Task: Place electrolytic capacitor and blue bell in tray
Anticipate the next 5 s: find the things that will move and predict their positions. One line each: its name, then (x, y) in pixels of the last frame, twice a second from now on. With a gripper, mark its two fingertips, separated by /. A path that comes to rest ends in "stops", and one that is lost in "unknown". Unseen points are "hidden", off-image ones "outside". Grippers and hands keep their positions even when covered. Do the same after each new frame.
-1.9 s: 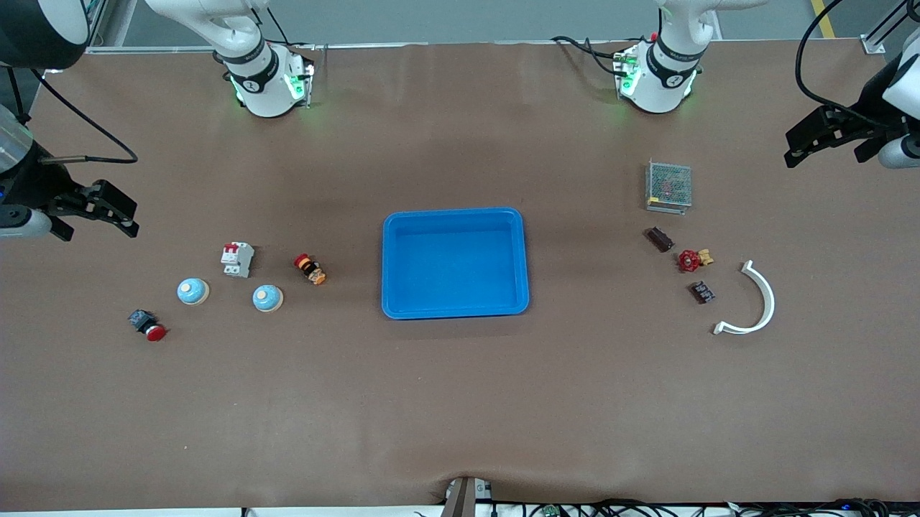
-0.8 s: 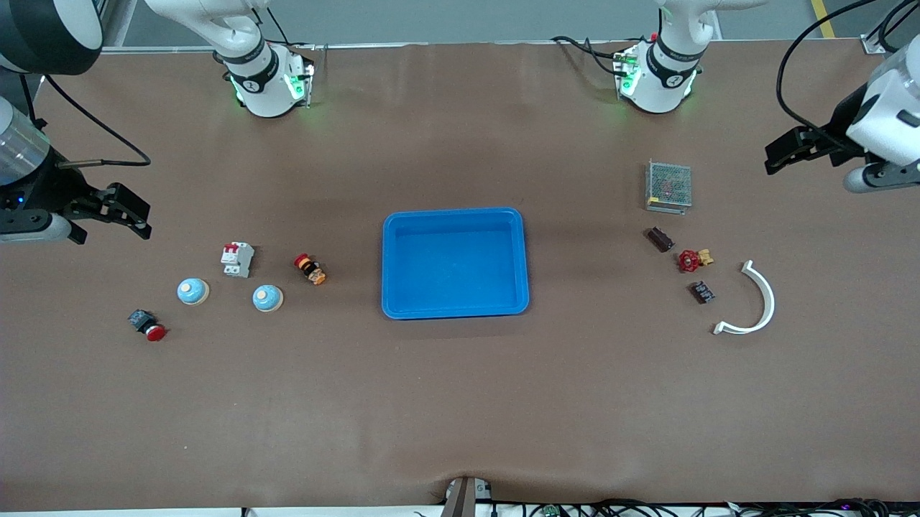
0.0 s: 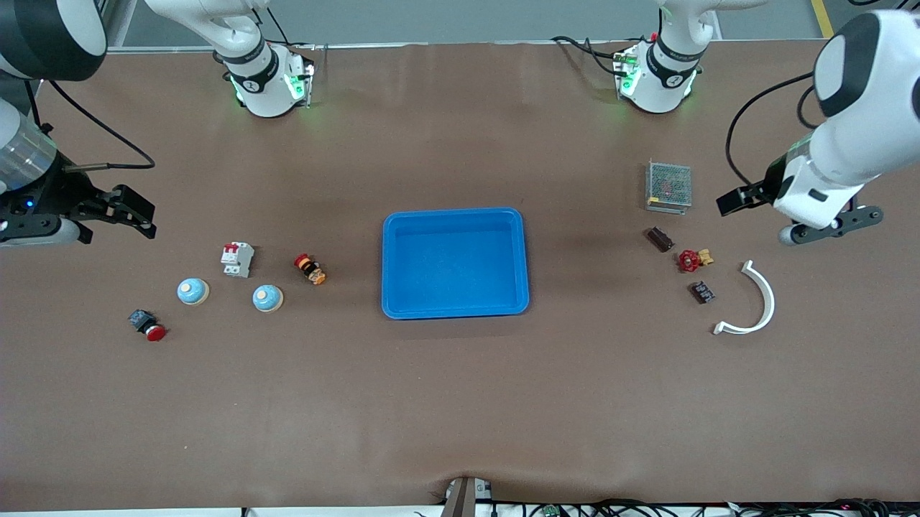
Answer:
dark brown electrolytic capacitor: (660, 238) (660, 238) (660, 238) (659, 240) (659, 243) (641, 249) (603, 260) (546, 258) (498, 256) (490, 244) (495, 240)
robot's left gripper: (723, 211)/(770, 197) (677, 237)/(708, 212) (665, 248)/(688, 222) (657, 248)/(671, 229) (657, 246)/(663, 237) (646, 258)/(652, 249) (598, 269)/(605, 260) (529, 266)/(535, 257) (497, 264)/(501, 254) (488, 249)/(491, 238) (493, 255)/(500, 228)
robot's right gripper: (94, 239)/(152, 234) (140, 260)/(195, 252) (168, 281)/(216, 275) (195, 297)/(239, 291) (211, 296)/(253, 290) (222, 297)/(262, 291) (232, 299)/(270, 294) (240, 300)/(277, 294) (246, 301)/(283, 294) stops

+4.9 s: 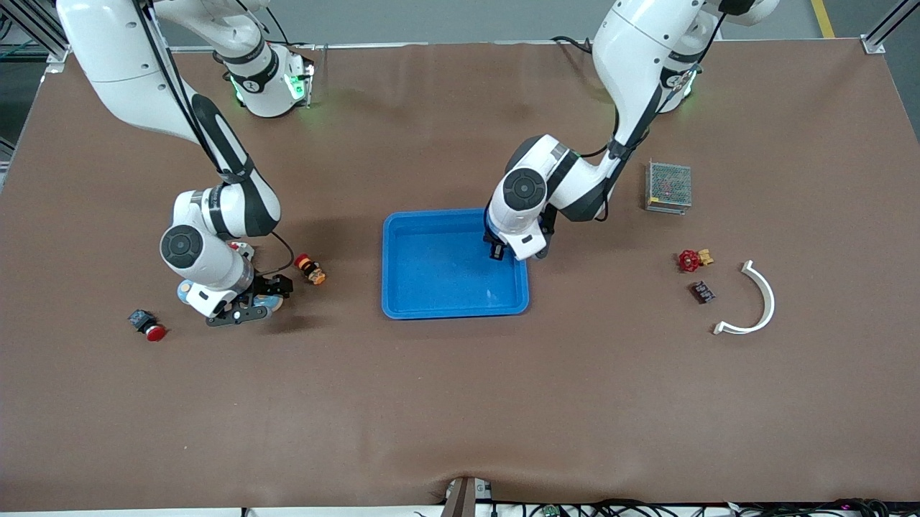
light blue bell: (267, 299) (267, 299) (267, 299) (270, 294) (318, 272) (384, 249) (413, 242) (419, 244) stops
black electrolytic capacitor: (701, 292) (701, 292) (701, 292) hidden (701, 292) (701, 292) (701, 292) (701, 293) (700, 298) (689, 304) (648, 307)
robot's left gripper: (494, 251)/(499, 229) (518, 278)/(527, 241) (597, 294)/(617, 258) (654, 297)/(678, 264) (696, 295)/(721, 265) (694, 298)/(716, 270) (690, 300)/(709, 275) (697, 301)/(715, 279) (697, 298)/(705, 288) (686, 311)/(694, 301) (644, 315)/(650, 303)
robot's right gripper: (249, 301)/(285, 294) (250, 301)/(284, 295) (255, 301)/(281, 296) (253, 296)/(280, 292) (303, 268)/(331, 270) (364, 243)/(392, 249) (398, 238)/(424, 243) (404, 241)/(430, 246) (407, 243)/(432, 248) stops

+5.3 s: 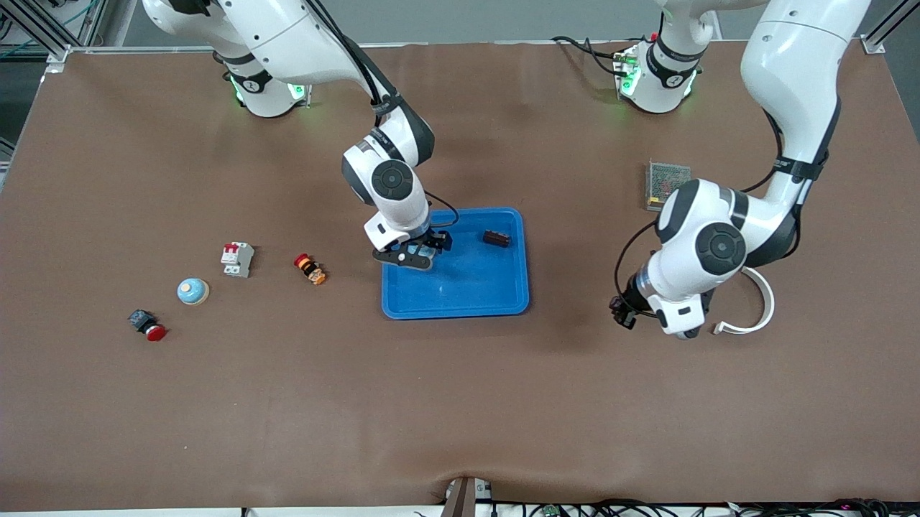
black electrolytic capacitor: (622, 309) (569, 300) (526, 292) (506, 287) (502, 282) (501, 281) (503, 281) (502, 273) stops
robot's left gripper: (617, 314)/(622, 301) (561, 307)/(566, 294) (521, 294)/(526, 281) (497, 299)/(501, 286) (494, 288)/(496, 275) (495, 280)/(497, 267) (497, 296)/(501, 264) (517, 322)/(529, 284) (577, 335)/(604, 300) (609, 334)/(641, 302) (636, 333)/(671, 303)
robot's right gripper: (404, 243)/(439, 249) (364, 241)/(403, 246) (282, 267)/(324, 260) (210, 290)/(251, 274) (174, 304)/(214, 283) (154, 307)/(192, 284) (146, 308)/(182, 284) (150, 311)/(184, 287) (164, 305)/(196, 282) (168, 305)/(200, 281) (173, 305)/(205, 282)

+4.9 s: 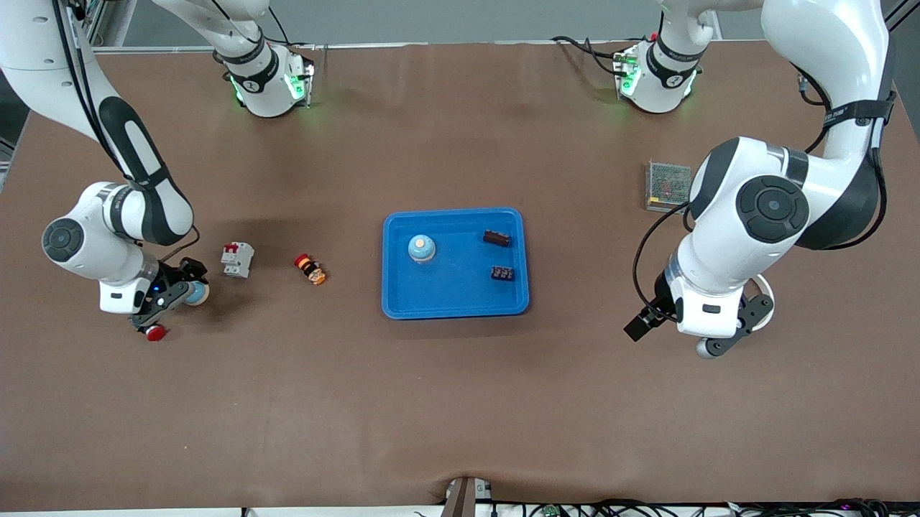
light blue bell: (193, 292) (193, 292) (193, 292) (194, 293) (194, 293) (191, 299) (230, 293) (293, 283) (364, 271) (404, 274) (412, 283)
robot's left gripper: (636, 333)/(670, 303) (652, 335)/(689, 308) (696, 320)/(741, 298) (712, 296)/(763, 278) (768, 228)/(827, 216) (793, 200)/(856, 196) (789, 201)/(853, 197) (792, 201)/(855, 197) (805, 200)/(870, 196) stops
robot's right gripper: (171, 305)/(203, 282) (177, 304)/(208, 281) (177, 304)/(208, 281) (182, 302)/(206, 285) (185, 302)/(206, 286) (180, 307)/(203, 291) (214, 297)/(242, 284) (289, 279)/(319, 273) (353, 265)/(383, 264) (391, 273)/(419, 273) (396, 284)/(423, 284)

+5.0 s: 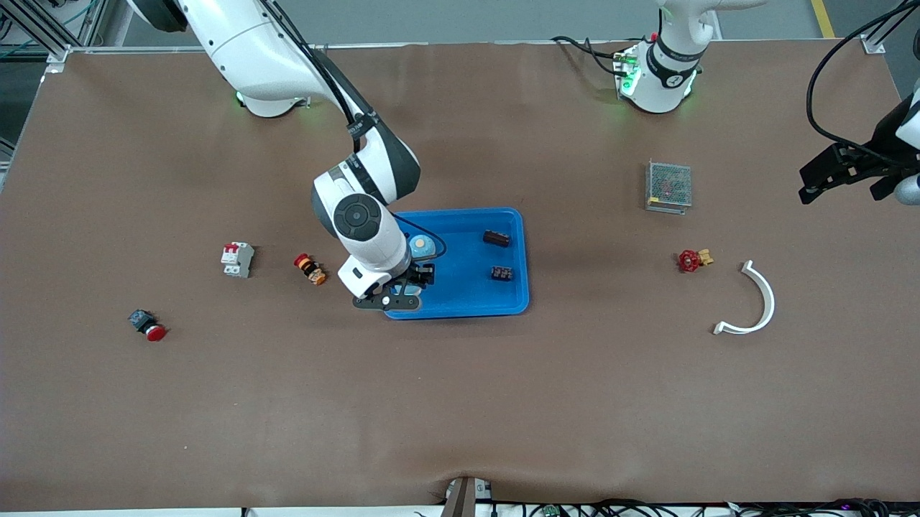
robot's left gripper: (805, 199)/(869, 195) (801, 191)/(865, 186) (805, 179)/(869, 175) (810, 166)/(873, 161) (797, 168)/(860, 164) (799, 168)/(862, 164) (799, 171)/(862, 167) (796, 171)/(860, 168) (775, 167)/(839, 163) stops
robot's right gripper: (396, 284)/(423, 284) (406, 284)/(431, 283) (410, 284)/(436, 284) (412, 284)/(437, 283) (405, 284)/(442, 283) (386, 263)/(428, 260) (329, 236)/(377, 232) (268, 221)/(320, 213) (183, 240)/(236, 229) (118, 247)/(171, 243) (42, 250)/(98, 252)

